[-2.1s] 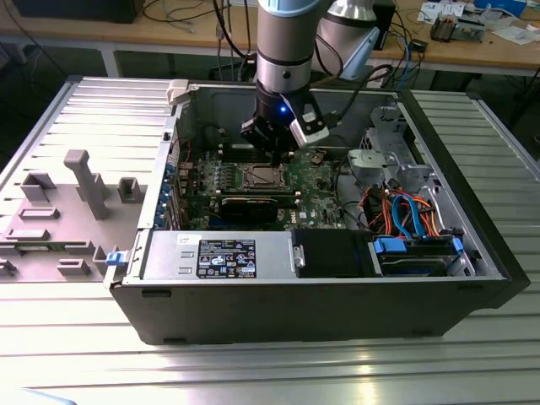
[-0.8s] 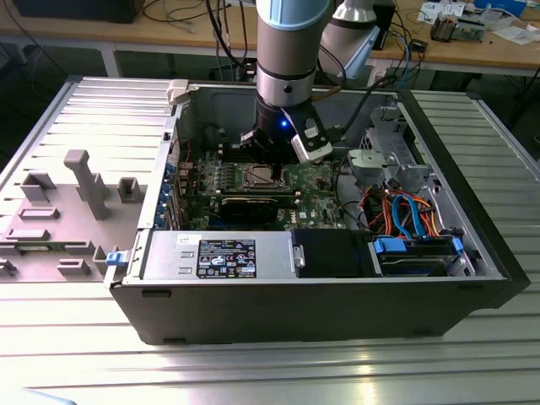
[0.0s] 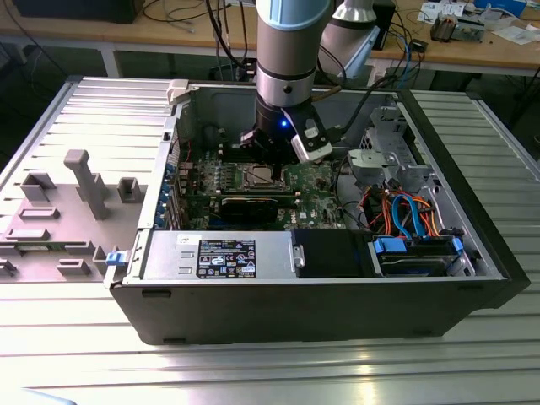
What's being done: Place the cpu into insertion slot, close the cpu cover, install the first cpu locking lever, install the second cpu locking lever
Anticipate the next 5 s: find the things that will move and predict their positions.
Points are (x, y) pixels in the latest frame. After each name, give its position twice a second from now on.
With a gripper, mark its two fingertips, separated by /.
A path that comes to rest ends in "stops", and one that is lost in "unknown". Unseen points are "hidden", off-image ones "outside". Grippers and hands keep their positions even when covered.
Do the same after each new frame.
gripper: (276, 176)/(276, 176) (275, 175)/(275, 175) (268, 176)/(267, 176) (268, 176)/(267, 176) (268, 176)/(267, 176) (267, 176)/(267, 176) (263, 178)/(263, 178) (257, 178)/(256, 178) stops

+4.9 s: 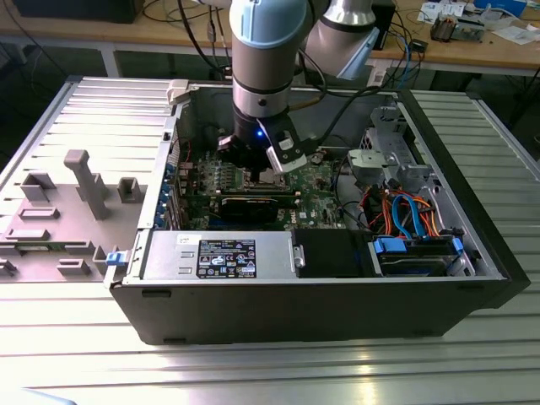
gripper: (256, 178)/(256, 178) (255, 178)/(254, 178) (253, 180)/(253, 180) (248, 180)/(247, 180) (247, 182)/(246, 182) stops

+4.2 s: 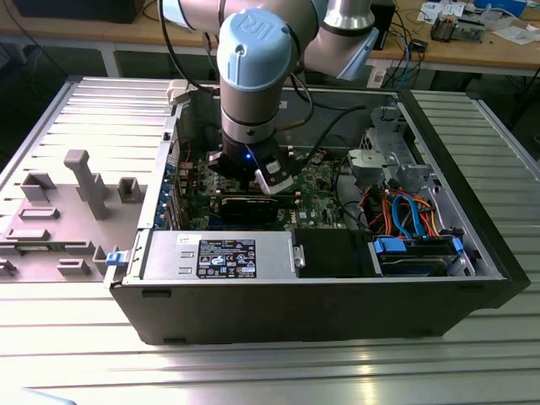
gripper: (245, 185)/(245, 185) (244, 185)/(244, 185) (244, 184)/(244, 184) (244, 183)/(244, 183) (243, 178)/(243, 178) (243, 169)/(243, 169) (243, 165)/(243, 165) (244, 165)/(243, 165) (244, 164)/(243, 164) (244, 159)/(243, 159) (246, 159)/(245, 159)

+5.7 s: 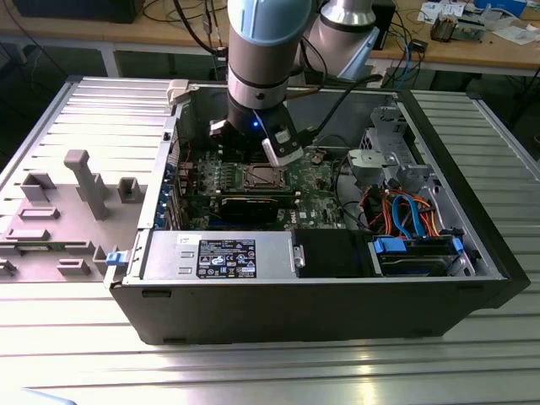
gripper: (248, 159)/(247, 159) (247, 161)/(247, 161) (247, 164)/(247, 164) (253, 164)/(252, 164) (257, 166)/(256, 166) (257, 172)/(256, 172) (255, 176)/(255, 176) (254, 179)/(254, 179) (249, 182)/(249, 182) stops

